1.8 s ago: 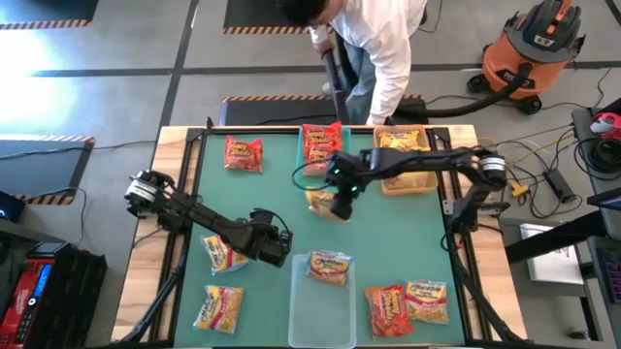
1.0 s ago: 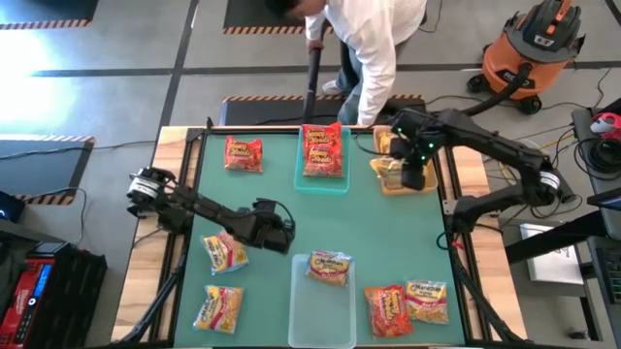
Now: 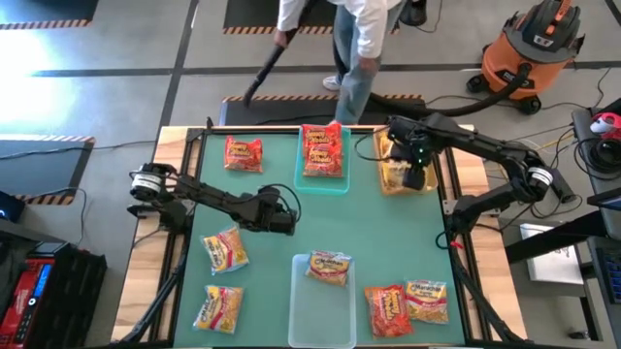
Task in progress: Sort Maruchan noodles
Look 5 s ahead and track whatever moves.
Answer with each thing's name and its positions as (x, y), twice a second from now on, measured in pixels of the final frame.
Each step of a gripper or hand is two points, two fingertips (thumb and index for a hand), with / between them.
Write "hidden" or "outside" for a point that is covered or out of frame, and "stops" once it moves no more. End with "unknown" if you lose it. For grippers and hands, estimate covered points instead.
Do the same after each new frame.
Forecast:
blue-edged Maruchan noodle packet: (224, 250) (224, 250) (224, 250) (224, 250) (224, 250) (224, 250) (231, 240) (250, 238) (261, 237) (256, 232) (250, 227)
orange and black shop vacuum: (529, 54) (529, 54) (529, 54) (519, 52) (471, 42) (439, 29) (439, 29) (437, 29) (431, 31) (421, 35) (410, 40)
black vacuum wand: (269, 64) (253, 83) (236, 101) (220, 107) (206, 121) hidden hidden hidden hidden hidden hidden
hand on the left: (287, 42)/(280, 47) (262, 60)/(256, 67) (237, 79)/(232, 87) (215, 91)/(213, 101) (203, 111)/(199, 121) outside outside outside outside outside outside
hand on the right: (360, 64)/(367, 73) (307, 79)/(314, 88) (255, 94)/(261, 103) (225, 94)/(230, 104) (241, 67)/(252, 78) (269, 97)/(282, 106) stops
robot's left gripper: (273, 203)/(275, 204) (274, 196)/(276, 197) (276, 219)/(278, 220) (242, 249)/(244, 249) (224, 249)/(226, 248) (223, 250)/(225, 249) (229, 236)/(232, 236) (259, 237)/(260, 239) (273, 243)/(275, 244) (264, 245)/(267, 245) (250, 232)/(252, 232)
robot's right gripper: (412, 176)/(414, 165) (402, 157)/(410, 146) (371, 169)/(376, 160) (362, 200)/(363, 188) (363, 206)/(365, 195) (359, 204)/(361, 193) (356, 203)/(358, 192) (352, 201)/(354, 190) (350, 199)/(352, 189) stops

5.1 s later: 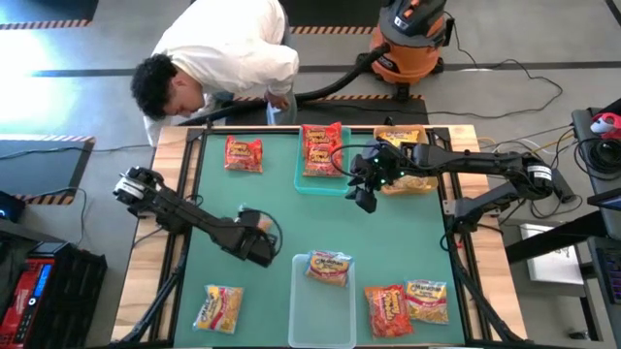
blue-edged Maruchan noodle packet: (249, 226) (278, 232) (285, 234) (286, 233) (282, 230) (283, 228) (296, 230) (301, 232) (303, 234) (306, 229) (307, 226)
black vacuum wand: hidden hidden hidden hidden (203, 125) (204, 116) hidden hidden (200, 118) (197, 95) (196, 116)
hand on the left: outside outside outside outside outside (202, 98)/(197, 108) outside outside (196, 108)/(192, 117) (192, 61)/(185, 68) (212, 66)/(207, 74)
hand on the right: (269, 100)/(282, 109) (268, 99)/(281, 108) (268, 99)/(281, 108) (267, 98)/(281, 106) (263, 95)/(276, 103) (261, 93)/(274, 101) (266, 92)/(278, 100) (266, 90)/(278, 99) (262, 89)/(274, 98) (246, 86)/(258, 93) (194, 107)/(198, 118)
robot's left gripper: (253, 231)/(255, 231) (285, 243)/(286, 245) (289, 247)/(290, 249) (287, 237)/(289, 237) (274, 234)/(276, 234) (280, 231)/(281, 232) (298, 236)/(298, 238) (301, 234)/(303, 235) (291, 239)/(293, 239) (295, 233)/(297, 233) (299, 230)/(301, 230)
robot's right gripper: (346, 197)/(348, 186) (346, 197)/(348, 186) (346, 197)/(348, 186) (347, 198)/(348, 186) (347, 198)/(348, 186) (347, 198)/(348, 186) (346, 197)/(348, 186) (344, 198)/(347, 189) (330, 205)/(334, 196) (324, 214)/(328, 206) (319, 221)/(323, 214)

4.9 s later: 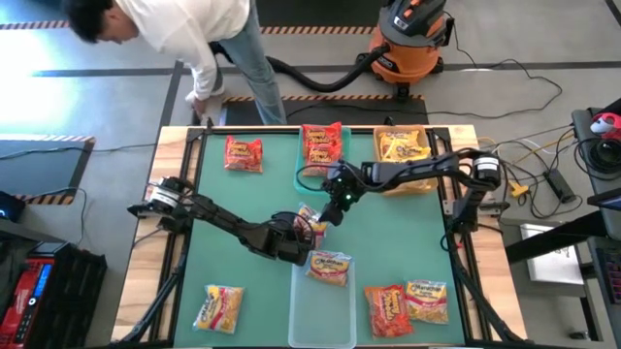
blue-edged Maruchan noodle packet: (308, 226) (307, 225) (306, 226) (306, 226) (307, 225) (309, 223) (311, 221) (315, 221) (320, 220) (324, 219) (326, 221)
black vacuum wand: (196, 116) (196, 113) (183, 120) (196, 115) (204, 117) (202, 119) (160, 128) (124, 187) (131, 165) (139, 142) (137, 128)
hand on the left: (212, 67)/(207, 75) (215, 64)/(209, 72) outside outside outside outside (170, 94)/(164, 102) (146, 134)/(139, 142) outside outside outside
hand on the right: (194, 107)/(199, 117) (192, 109)/(196, 119) (195, 107)/(200, 114) (209, 99)/(214, 108) (206, 106)/(211, 115) (198, 111)/(204, 120) (177, 93)/(185, 100) outside outside (173, 119)/(181, 126) (172, 119)/(180, 126)
robot's left gripper: (299, 230)/(301, 230) (299, 228)/(301, 229) (300, 228)/(301, 228) (300, 227)/(302, 228) (302, 225)/(304, 226) (299, 223)/(301, 223) (283, 222)/(285, 222) (273, 223)/(275, 223) (293, 225)/(295, 225) (311, 223)/(312, 223) (319, 227)/(321, 227)
robot's right gripper: (319, 220)/(323, 213) (316, 220)/(320, 214) (314, 225)/(318, 218) (313, 225)/(317, 218) (315, 223)/(316, 221) (316, 219)/(316, 219) (316, 217)/(316, 217) (316, 216)/(316, 216) (321, 220)/(321, 218) (337, 222)/(339, 216) (337, 215)/(341, 209)

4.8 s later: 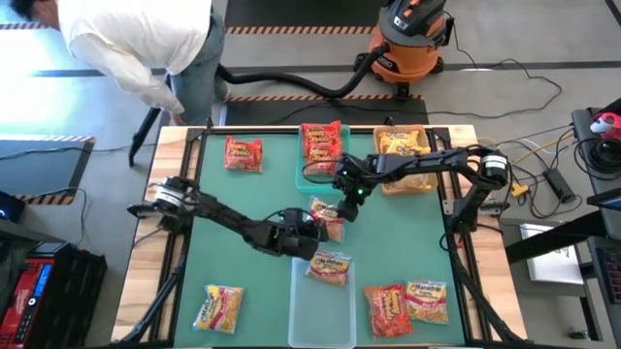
blue-edged Maruchan noodle packet: (327, 219) (323, 223) (320, 226) (321, 226) (321, 226) (321, 226) (321, 226) (322, 225) (322, 223) (322, 221) (324, 250)
orange and black shop vacuum: (408, 41) (408, 41) (408, 41) (408, 41) (408, 41) (408, 41) (408, 41) (400, 42) (384, 44) (360, 48) (345, 51)
black vacuum wand: (145, 129) (125, 126) (105, 128) (82, 153) (58, 177) (42, 185) (27, 188) (16, 189) (10, 190) (10, 192) hidden
hand on the right: (175, 119)/(183, 126) (167, 120)/(175, 126) (154, 122)/(161, 128) (118, 134)/(125, 141) (82, 145)/(88, 153) outside outside outside outside outside (63, 179)/(71, 186)
robot's left gripper: (318, 221)/(319, 221) (314, 233)/(316, 233) (313, 233)/(315, 233) (313, 233)/(315, 233) (313, 233)/(315, 233) (313, 233)/(315, 233) (314, 230)/(316, 230) (315, 227)/(316, 227) (307, 228)/(309, 228) (288, 233)/(290, 232) (284, 232)/(286, 232)
robot's right gripper: (338, 216)/(341, 210) (333, 212)/(336, 205) (329, 220)/(332, 214) (324, 213)/(327, 208) (323, 222)/(326, 212) (322, 225)/(325, 210) (324, 230)/(327, 216) (327, 230)/(329, 224) (327, 223)/(328, 222) (326, 216)/(326, 216) (332, 249)/(332, 249)

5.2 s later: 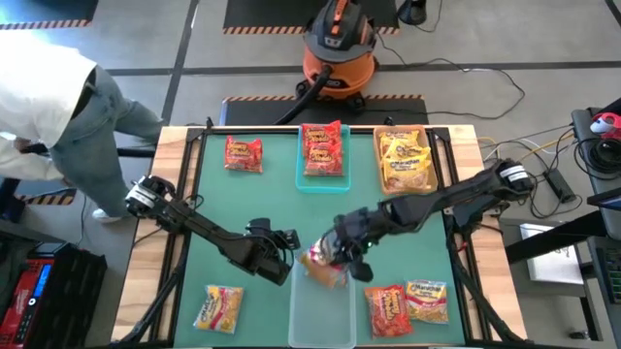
blue-edged Maruchan noodle packet: (324, 262) (326, 280) (326, 282) (325, 284) (324, 285) (325, 287) (325, 287) (326, 287) (331, 289) stops
blue-edged Maruchan noodle packet: (219, 309) (219, 309) (219, 309) (219, 309) (220, 309) (221, 308) (231, 290) (262, 252) (289, 223) (294, 216) (293, 217)
black vacuum wand: hidden hidden hidden (11, 200) (11, 191) (17, 177) (40, 203) (37, 208) (40, 203) (42, 197) (47, 207)
hand on the left: (29, 143)/(22, 151) outside outside outside (33, 139)/(25, 146) outside outside outside outside outside (52, 188)/(45, 195)
hand on the right: (63, 179)/(71, 186) (60, 177)/(68, 184) (61, 177)/(70, 185) outside outside (26, 162)/(31, 171) (43, 176)/(50, 184) (40, 186)/(46, 195) (44, 179)/(50, 187) (51, 171)/(58, 178) (64, 184)/(72, 191)
robot's left gripper: (284, 232)/(286, 232) (282, 243)/(284, 243) (281, 260)/(283, 261) (260, 304)/(262, 305) (218, 316)/(220, 317) (217, 320)/(219, 321) (229, 300)/(231, 300) (260, 260)/(262, 261) (284, 228)/(285, 230) (285, 223)/(287, 224) (296, 213)/(298, 214)
robot's right gripper: (331, 263)/(331, 262) (333, 284)/(333, 284) (332, 288)/(331, 281) (324, 290)/(323, 280) (329, 283)/(326, 274) (344, 264)/(342, 255) (355, 254)/(352, 245) (356, 246)/(353, 236) (352, 244)/(349, 235) (335, 215)/(334, 205) (331, 181)/(332, 173)

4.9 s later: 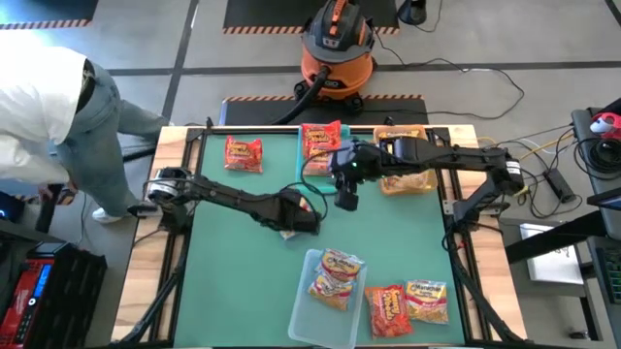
black vacuum wand: (47, 208) (47, 200) (47, 192) (48, 184) (54, 175) (63, 161) (61, 148) (65, 153) (64, 161) hidden hidden
hand on the left: (51, 192)/(45, 199) (53, 172)/(46, 179) (54, 151)/(48, 159) (55, 131)/(49, 139) (63, 130)/(56, 137) (67, 130)/(59, 137) outside outside outside outside outside
hand on the right: (66, 184)/(74, 192) (57, 182)/(64, 189) (47, 180)/(54, 187) (38, 177)/(45, 184) outside outside outside outside outside outside outside
robot's left gripper: (296, 215)/(298, 216) (296, 220)/(298, 220) (294, 222)/(294, 224) (285, 224)/(287, 225) (290, 230)/(292, 231) (285, 231)/(288, 232) (283, 234)/(285, 235) (282, 236)/(284, 237) (282, 236)/(284, 237) (282, 237)/(284, 237) (280, 241)/(282, 241)
robot's right gripper: (330, 183)/(332, 175) (331, 181)/(333, 173) (328, 180)/(330, 172) (325, 185)/(328, 178) (313, 207)/(315, 200) (310, 203)/(312, 197) (307, 203)/(312, 194) (303, 206)/(309, 197) (295, 213)/(302, 205) (301, 210)/(308, 201) (296, 218)/(303, 210)

